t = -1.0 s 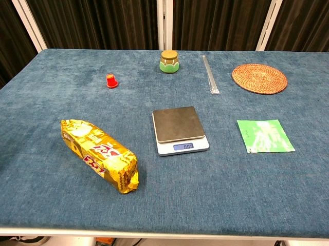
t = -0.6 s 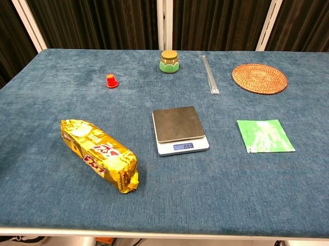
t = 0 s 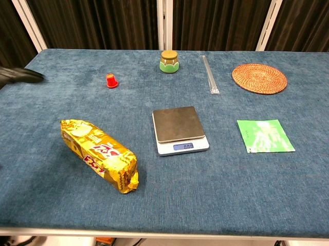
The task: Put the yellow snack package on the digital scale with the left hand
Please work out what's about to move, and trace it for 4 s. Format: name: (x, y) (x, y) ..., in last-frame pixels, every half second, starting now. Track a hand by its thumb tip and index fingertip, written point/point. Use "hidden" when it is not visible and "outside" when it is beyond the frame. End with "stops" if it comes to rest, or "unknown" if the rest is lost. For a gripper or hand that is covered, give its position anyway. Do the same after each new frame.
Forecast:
yellow snack package: (100, 155) (100, 155) (100, 156) (117, 141) (170, 117) (190, 117) stops
white and black five-fingered robot hand: (0, 166)/(44, 78) (70, 180)/(117, 113) (87, 174)/(116, 142) (109, 153)/(126, 125) (167, 128)/(180, 101) (189, 126)/(199, 101) (182, 133)/(208, 88) (140, 111)/(166, 53) outside

